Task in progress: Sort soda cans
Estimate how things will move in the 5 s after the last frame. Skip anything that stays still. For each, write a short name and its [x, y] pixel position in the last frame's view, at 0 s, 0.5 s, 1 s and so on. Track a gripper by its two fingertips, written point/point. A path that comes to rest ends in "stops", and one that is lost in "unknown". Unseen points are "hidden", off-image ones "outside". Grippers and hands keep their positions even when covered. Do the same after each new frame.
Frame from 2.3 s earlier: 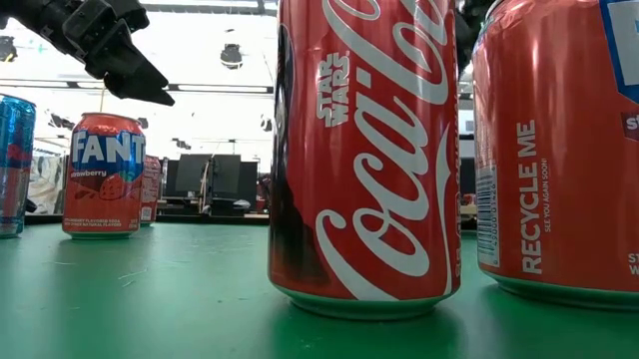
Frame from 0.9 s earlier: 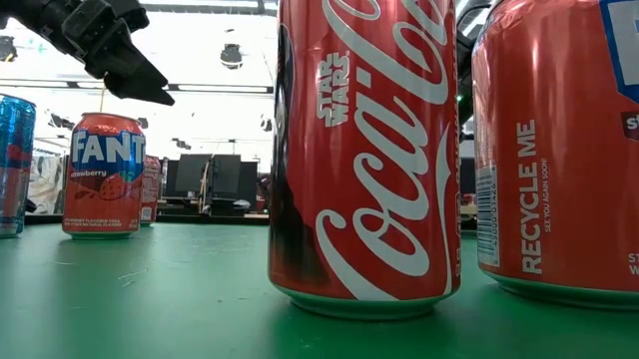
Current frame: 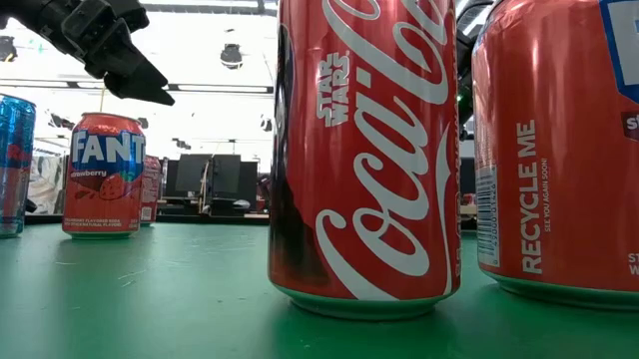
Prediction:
red strawberry Fanta can: [104, 176] [104, 176] [104, 176] [104, 176] [104, 176] [104, 176] [122, 160] [191, 130] [276, 118] hidden hidden
robot's left gripper: [175, 102]/[168, 86] [189, 66]/[171, 32] [179, 3]/outside [157, 31]/outside [153, 89]/[111, 82] [142, 147]/[105, 147] [143, 147]/[114, 145] [215, 71]/[195, 59] [309, 107]/[300, 101] [347, 153]/[341, 150] [341, 115]/[330, 103]
robot's right gripper: [408, 164]/[408, 164] [391, 94]/[391, 95] [387, 11]/[387, 11] outside outside outside outside outside [391, 57]/[390, 57] [396, 81]/[395, 81] [397, 78]/[396, 79]

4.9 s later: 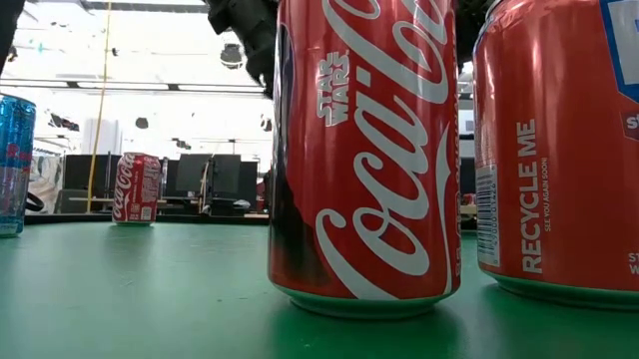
robot's left gripper: [345, 143]/[336, 136] [260, 14]/outside [177, 16]/outside [139, 49]/[120, 16] stops
robot's right gripper: [399, 80]/[398, 81] [384, 45]/[380, 55] [336, 45]/[335, 74] [318, 113]/[325, 128] [313, 140]/[322, 149] [316, 159]/[324, 164] [380, 96]/[378, 106] [422, 118]/[425, 125] [430, 155]/[438, 159] [430, 162]/[439, 165] [436, 161]/[445, 165]

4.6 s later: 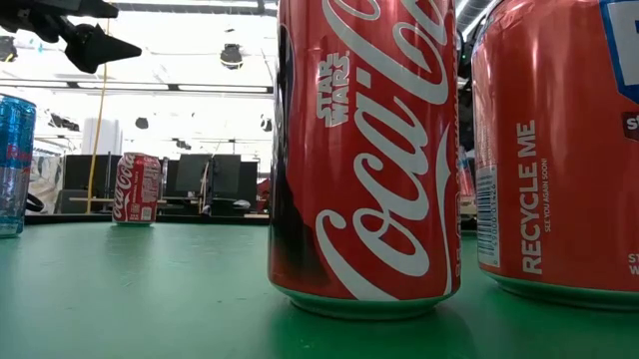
robot's right gripper: [432, 163]/[443, 167] [433, 149]/[443, 154] [438, 128]/[448, 134] [423, 126]/[432, 131] [420, 148]/[420, 148] [419, 155]/[419, 155] [428, 160]/[428, 160] [435, 163]/[435, 163] [442, 165]/[442, 165] [447, 167]/[448, 167] [472, 146]/[472, 146]

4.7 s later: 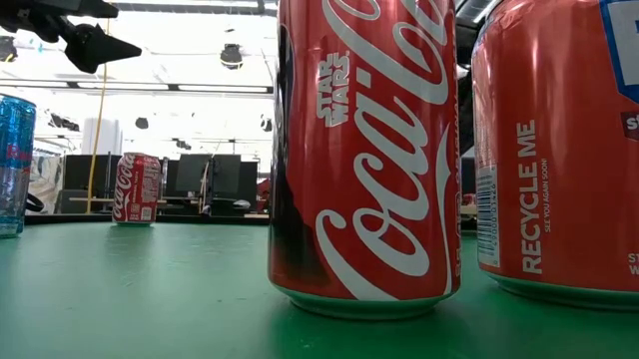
red Star Wars Coca-Cola can: [365, 148] [365, 148] [365, 148] [365, 148] [365, 148] [365, 148] [365, 148] [365, 148] [360, 146] [383, 134] [454, 114]
robot's left gripper: [141, 51]/[119, 18] [141, 51]/[119, 18] [141, 51]/[119, 18] [141, 51]/[119, 18] [140, 50]/[117, 16] [140, 46]/[112, 11] stops
robot's right gripper: [449, 165]/[449, 165] [519, 126]/[520, 126] outside outside outside outside outside/[336, 56] outside/[337, 88] outside/[331, 96] outside/[357, 38] [449, 61]/[435, 73]

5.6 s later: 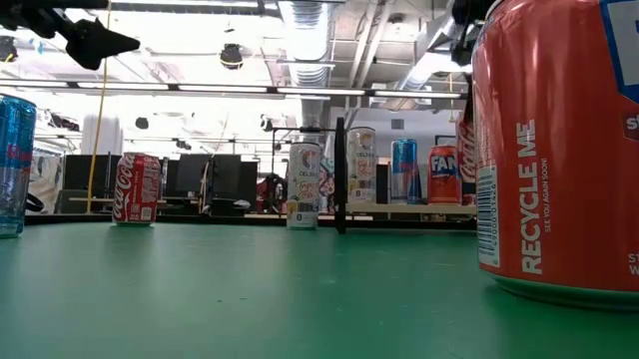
red Star Wars Coca-Cola can: [477, 150] [481, 174] [486, 174] hidden hidden hidden hidden hidden hidden hidden hidden
robot's right gripper: [464, 129]/[476, 131] [469, 152]/[482, 155] [475, 154]/[490, 157] [476, 154]/[491, 157] [478, 155]/[494, 157] [481, 155]/[496, 153] [465, 129]/[480, 131] [493, 143]/[493, 143] [501, 160]/[501, 160] [507, 160]/[507, 160] [497, 160]/[497, 160]

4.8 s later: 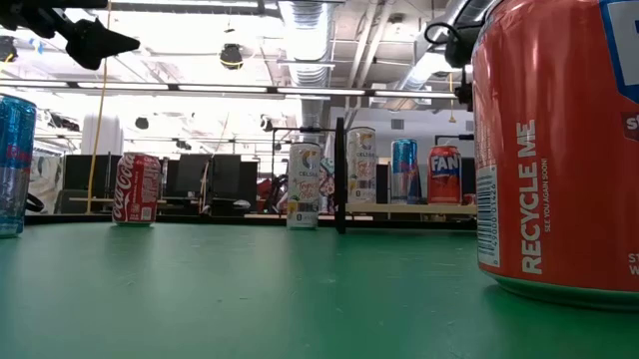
robot's left gripper: [139, 44]/[109, 7] [139, 44]/[109, 7] [139, 44]/[109, 7] [139, 44]/[109, 7] [139, 44]/[109, 7] outside outside outside outside outside outside
robot's right gripper: [496, 161]/[496, 161] [503, 160]/[504, 160] [500, 159]/[500, 159] [487, 158]/[488, 158] [441, 129]/[441, 129] outside [349, 18]/[349, 19] [350, 9]/[350, 10] [347, 13]/[347, 14] stops

